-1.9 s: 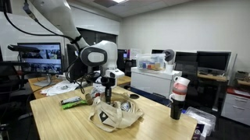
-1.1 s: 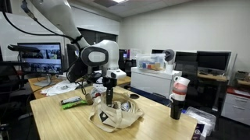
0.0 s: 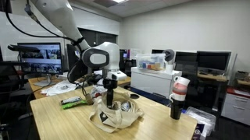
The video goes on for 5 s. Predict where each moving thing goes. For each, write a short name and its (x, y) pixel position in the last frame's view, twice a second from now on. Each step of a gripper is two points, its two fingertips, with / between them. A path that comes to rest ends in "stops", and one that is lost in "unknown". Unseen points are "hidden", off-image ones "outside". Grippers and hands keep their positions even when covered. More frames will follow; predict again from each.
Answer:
beige canvas tote bag: (116, 112) (116, 112) (116, 112) (117, 111) (117, 109) (115, 106) (115, 94) (115, 90) (107, 98) (91, 94) (78, 83)
silver can: (125, 108) (125, 108) (125, 108) (126, 108) (126, 108) (123, 108) hidden hidden hidden hidden (91, 109)
gripper: (109, 111)/(110, 103) (111, 112)/(111, 105) (111, 109)/(111, 107) (112, 107)/(112, 107) (115, 98)/(115, 98) (111, 91)/(111, 91) (114, 78)/(114, 78) (119, 63)/(119, 63) (104, 80)/(104, 80) (85, 75)/(85, 75) (82, 61)/(82, 61)

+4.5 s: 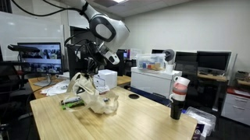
beige canvas tote bag: (92, 95) (79, 84) (102, 84) (117, 86) (120, 91) (118, 96) (117, 97) (117, 97) (117, 97) (116, 98) (114, 98)
silver can: hidden (91, 109) (97, 109) (111, 107) (115, 106) stops
gripper: (86, 77)/(86, 77) (81, 62)/(81, 62) (106, 65)/(106, 65) (122, 69)/(122, 68) (121, 74)/(121, 74) (109, 85)/(108, 82) (108, 88)/(103, 83) (118, 79)/(113, 72) (121, 80)/(116, 74) (115, 90)/(113, 87) (113, 90)/(113, 90)

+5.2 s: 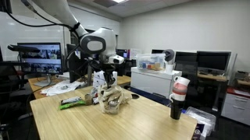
beige canvas tote bag: (114, 98) (107, 98) (104, 100) (101, 101) (100, 101) (99, 102) stops
gripper: (110, 89)/(109, 89) (96, 85)/(96, 85) (89, 86)/(89, 86) (86, 91)/(86, 91) (88, 89)/(86, 89) (105, 88)/(101, 84) (112, 90)/(106, 84) (107, 90)/(101, 85) (106, 93)/(101, 89) (106, 93)/(104, 91) (111, 92)/(111, 92)

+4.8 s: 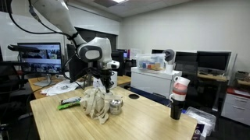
beige canvas tote bag: (98, 104) (98, 104) (98, 104) (98, 104) (98, 104) (99, 104) (101, 104) (104, 102) (107, 101) (107, 101) (100, 104)
gripper: (108, 92)/(108, 92) (113, 93)/(112, 92) (114, 91)/(109, 88) (107, 89)/(100, 84) (99, 92)/(92, 87) (98, 95)/(93, 90) (104, 100)/(98, 95) (112, 98)/(106, 94) (117, 97)/(112, 92) (113, 96)/(108, 92) (102, 99)/(97, 95)

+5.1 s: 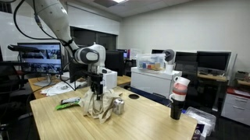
beige canvas tote bag: (98, 104) (87, 107) (87, 106) (89, 105) (98, 101) (101, 102) (98, 103) (93, 105) stops
silver can: (118, 106) (118, 107) (118, 107) (119, 107) (122, 108) stops
green snack packet: (68, 105) (62, 106) stops
gripper: (98, 100)/(94, 96) (87, 96)/(82, 94) (98, 94)/(93, 92) (109, 95)/(104, 92) (120, 92)/(115, 89) (122, 94)/(118, 90) (111, 98)/(107, 95) (106, 95)/(101, 92) (102, 93)/(97, 90) (98, 93)/(93, 90) (97, 95)/(92, 92)

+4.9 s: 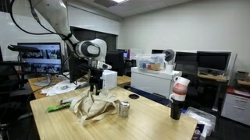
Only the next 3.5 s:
beige canvas tote bag: (93, 105) (95, 106) (99, 105) (107, 104) stops
gripper: (97, 95)/(92, 92) (100, 98)/(95, 95) (110, 99)/(104, 95) (122, 95)/(117, 92) (119, 95)/(113, 92) (112, 86)/(107, 82) (101, 82)/(96, 77) (99, 81)/(95, 76)

